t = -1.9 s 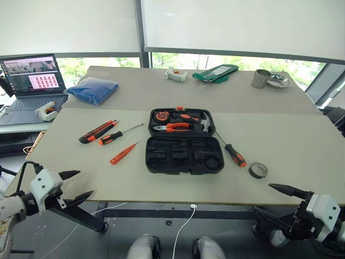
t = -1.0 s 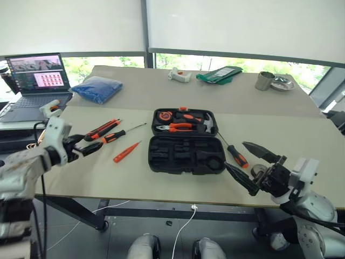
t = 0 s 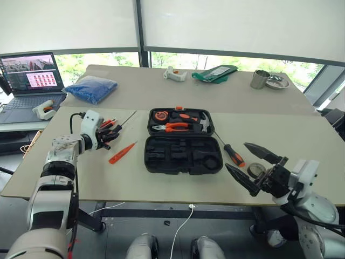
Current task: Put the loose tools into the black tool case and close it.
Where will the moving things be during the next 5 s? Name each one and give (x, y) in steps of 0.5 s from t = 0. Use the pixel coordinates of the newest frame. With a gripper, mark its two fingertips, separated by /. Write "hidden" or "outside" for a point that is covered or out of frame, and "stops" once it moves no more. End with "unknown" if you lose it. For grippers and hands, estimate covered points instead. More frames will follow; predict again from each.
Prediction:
black and orange screwdriver: (115, 129) (163, 126) (171, 138) (172, 141) stops
black and orange screwdriver: (232, 152) (232, 152) (232, 152) (232, 152) (232, 152) (232, 152) (232, 152) (232, 152) (232, 152) (234, 152) (242, 131)
left gripper: (114, 130)/(119, 134) (157, 127)/(158, 132) (166, 137)/(167, 141) (169, 137)/(170, 144) (174, 138)/(174, 142) (162, 136)/(165, 145) (146, 132)/(153, 149) (124, 144)/(133, 165) (127, 147)/(135, 169) (140, 143)/(146, 167) (140, 142)/(147, 166)
right gripper: (244, 144)/(225, 163) (250, 133)/(233, 154) (247, 131)/(231, 152) (246, 135)/(231, 156) (249, 135)/(236, 152) (271, 144)/(253, 159) (296, 156)/(273, 169) (316, 172)/(289, 183) (288, 152)/(266, 163) (250, 147)/(238, 155) (251, 133)/(244, 140)

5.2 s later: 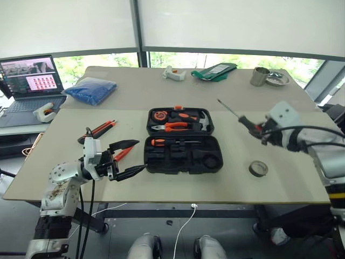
black and orange screwdriver: (245, 121) (196, 136) (191, 145) (188, 146) (188, 146) (186, 147) (188, 147) (190, 147) (191, 147) stops
left gripper: (140, 141)/(147, 165) (134, 142)/(143, 163) (130, 142)/(141, 163) (129, 142)/(141, 163) (129, 142)/(141, 162) (128, 142)/(140, 162) (128, 144)/(140, 163) (121, 145)/(134, 163) (111, 146)/(125, 162) (45, 181)/(65, 190) (89, 154)/(104, 165)
right gripper: (253, 125)/(249, 131) (203, 131)/(201, 138) (199, 139)/(198, 147) (194, 129)/(193, 140) (184, 132)/(184, 138) (177, 141)/(177, 144) (176, 143)/(176, 145) (184, 138)/(182, 143) (194, 128)/(190, 139) (236, 153)/(225, 174) (243, 142)/(230, 166)

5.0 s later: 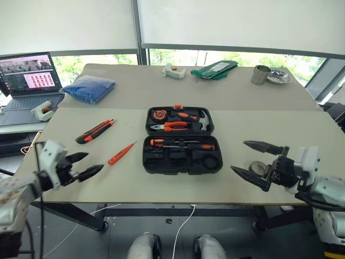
orange voltage tester pen: (121, 154) (122, 153) (142, 150) (170, 149) (168, 149) (167, 150) (169, 150) stops
left gripper: (89, 154)/(104, 165) (115, 148)/(124, 156) (138, 147)/(141, 153) (165, 144)/(164, 152) (164, 144)/(163, 153) (164, 144)/(163, 150) (167, 143)/(167, 145) (169, 146)/(168, 148) (168, 145)/(167, 148) (99, 156)/(112, 160) (55, 144)/(78, 148)
right gripper: (243, 142)/(230, 166) (224, 130)/(217, 157) (231, 134)/(223, 161) (240, 139)/(231, 164) (240, 140)/(231, 166) (238, 142)/(230, 167) (236, 145)/(227, 169) (236, 147)/(227, 171) (236, 147)/(227, 170) (239, 147)/(228, 169) (236, 145)/(222, 167)

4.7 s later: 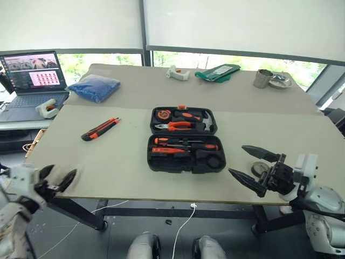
orange and black utility knife: (100, 129) (102, 128) (101, 129) (100, 130) (100, 131) (101, 131) (106, 127) (145, 144) (171, 159) (174, 161) (177, 163)
left gripper: (55, 165)/(77, 169) (56, 131)/(79, 135) (77, 129)/(92, 132) (99, 126)/(105, 129) (102, 125)/(107, 127) (100, 127)/(110, 131) (105, 126)/(115, 130) (141, 140)/(144, 150) (165, 153)/(164, 165) (170, 155)/(169, 165) (176, 157)/(174, 165)
right gripper: (241, 147)/(228, 168) (232, 144)/(218, 166) (236, 143)/(221, 166) (240, 143)/(224, 166) (238, 143)/(223, 166) (234, 143)/(220, 166) (227, 138)/(213, 164) (240, 143)/(228, 169) (251, 151)/(239, 175) (250, 154)/(238, 177) (249, 156)/(237, 179)

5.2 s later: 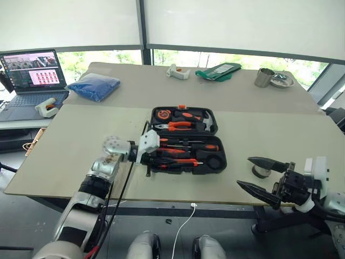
black tool case: (184, 141) (187, 142) (189, 143) (186, 144) (187, 144) (185, 144) (183, 144) (184, 144) (185, 144) (180, 143) (183, 148)
black and orange screwdriver: (173, 141) (175, 142) (177, 143) (174, 144) (175, 145) (173, 145) (171, 145) (172, 145) (174, 144) (168, 144) (170, 149)
orange voltage tester pen: (168, 151) (169, 152) (171, 153) (169, 154) (170, 155) (168, 154) (166, 154) (167, 154) (169, 154) (163, 154) (165, 159)
orange and black utility knife: (178, 163) (178, 163) (181, 165) (178, 165) (179, 166) (177, 166) (176, 166) (177, 166) (178, 166) (173, 166) (176, 172)
black tape roll: (261, 170) (261, 170) (264, 173) (261, 170) (264, 173) (257, 168) (233, 153) (216, 163) (215, 163) (210, 162) (214, 169)
left gripper: (175, 160)/(175, 163) (177, 163)/(177, 166) (177, 160)/(177, 163) (155, 158)/(153, 185) (161, 154)/(162, 182) (162, 157)/(163, 187) (162, 157)/(163, 186) (158, 154)/(160, 180) (142, 143)/(148, 160) (141, 138)/(142, 140) (151, 144)/(151, 146)
right gripper: (247, 159)/(237, 181) (247, 160)/(236, 182) (253, 161)/(241, 182) (306, 196)/(284, 210) (269, 171)/(254, 188) (254, 168)/(249, 174) (233, 155)/(228, 160) (218, 159)/(213, 167) (223, 139)/(217, 153) (223, 131)/(222, 133) (212, 140)/(212, 142)

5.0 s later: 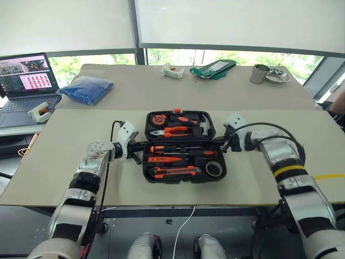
black tool case: (183, 148) (184, 154) (185, 157) (185, 156) (184, 155) (188, 149) (192, 168) (195, 173) (196, 173) (182, 148) (184, 148)
black and orange screwdriver: (170, 149) (171, 155) (171, 158) (172, 157) (172, 156) (173, 157) hidden hidden hidden hidden hidden
black and orange screwdriver: (194, 153) (195, 160) (196, 163) (196, 163) (196, 162) (198, 163) hidden hidden hidden hidden hidden
orange voltage tester pen: (165, 159) (166, 166) (166, 169) (166, 168) (166, 166) (167, 168) hidden hidden hidden hidden hidden
orange and black utility knife: (176, 172) (176, 179) (176, 183) (176, 181) (175, 180) (177, 182) hidden hidden hidden hidden hidden
black tape roll: (214, 169) (216, 177) (217, 181) (216, 181) (216, 180) (218, 181) hidden hidden hidden hidden hidden
left gripper: (151, 144)/(151, 146) (145, 147)/(146, 149) (145, 143)/(146, 145) (150, 139)/(151, 141) (155, 135)/(155, 138) (148, 134)/(149, 137) (139, 150)/(145, 166) (139, 139)/(142, 145) (156, 147)/(156, 148) (150, 147)/(150, 149) (150, 127)/(151, 129)
right gripper: (212, 140)/(212, 142) (222, 144)/(222, 146) (223, 141)/(223, 143) (218, 138)/(218, 141) (213, 136)/(213, 139) (223, 137)/(222, 139) (242, 151)/(235, 160) (250, 188)/(250, 189) (219, 197)/(219, 200) (206, 149)/(206, 152) (215, 152)/(215, 153)

